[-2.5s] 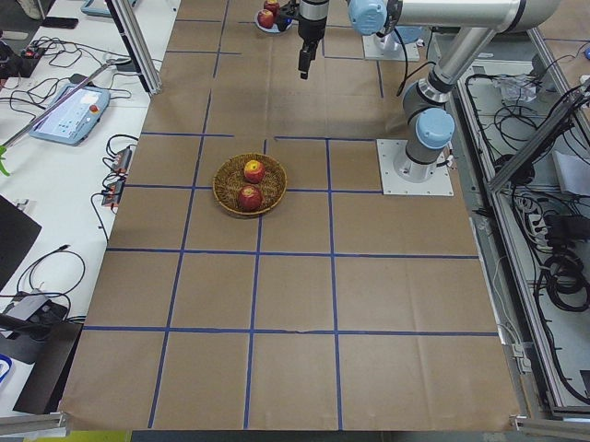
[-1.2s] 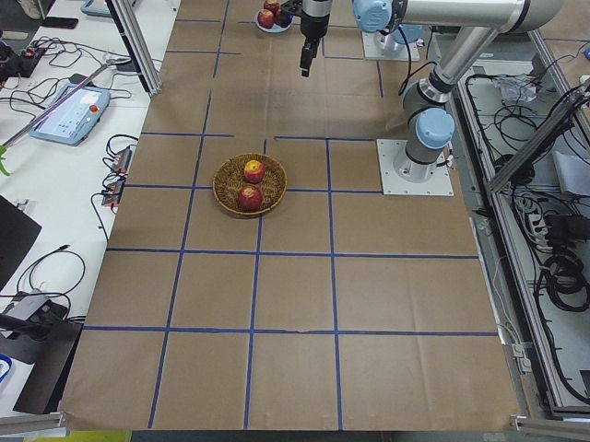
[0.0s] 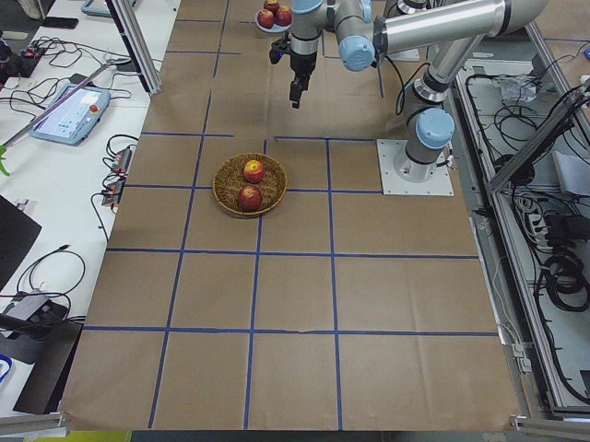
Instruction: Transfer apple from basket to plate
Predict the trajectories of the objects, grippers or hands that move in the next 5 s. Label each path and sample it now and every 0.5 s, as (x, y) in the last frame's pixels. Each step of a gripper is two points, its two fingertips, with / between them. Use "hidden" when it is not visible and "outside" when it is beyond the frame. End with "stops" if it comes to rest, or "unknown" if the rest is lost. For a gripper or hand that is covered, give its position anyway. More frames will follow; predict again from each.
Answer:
red-yellow apple: (254, 171) (254, 171) (254, 171) (254, 171) (253, 165) (252, 158) (251, 151) (259, 118) (265, 92) (266, 90) (268, 87)
robot's left gripper: (295, 111)/(303, 95) (274, 148)/(284, 131) (249, 165)/(261, 148) (247, 173)/(259, 155) (249, 182)/(260, 164) (250, 182)/(258, 166) (248, 167)/(252, 156) (255, 122)/(257, 112) (264, 94)/(265, 85) stops

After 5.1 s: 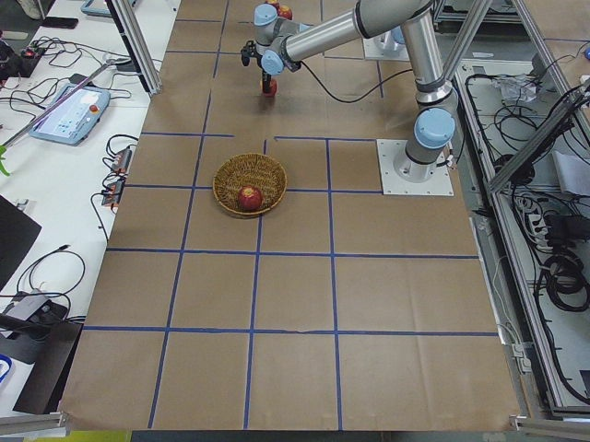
red-yellow apple: (268, 87) (268, 87) (268, 87) (268, 87) (268, 87) (268, 87) (268, 87) (267, 77) (264, 51) hidden hidden
robot's left gripper: (267, 94)/(268, 85) (269, 93)/(271, 79) (271, 80)/(273, 66) (284, 77)/(287, 61) (299, 72)/(304, 54) (295, 73)/(303, 55) stops
robot's right gripper: outside outside outside (279, 3)/outside (270, 39)/(273, 27) (265, 76)/(267, 63) (266, 92)/(268, 79) (268, 94)/(269, 84) (263, 65)/(264, 57) (266, 12)/(265, 5) outside

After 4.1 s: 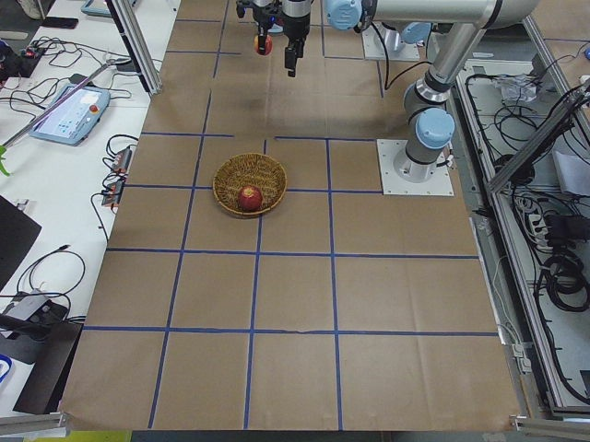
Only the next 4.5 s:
robot's right gripper: (263, 49)/(264, 41) (268, 3)/outside outside (272, 1)/outside (274, 6)/(272, 1) (275, 8)/(272, 1) outside outside outside outside

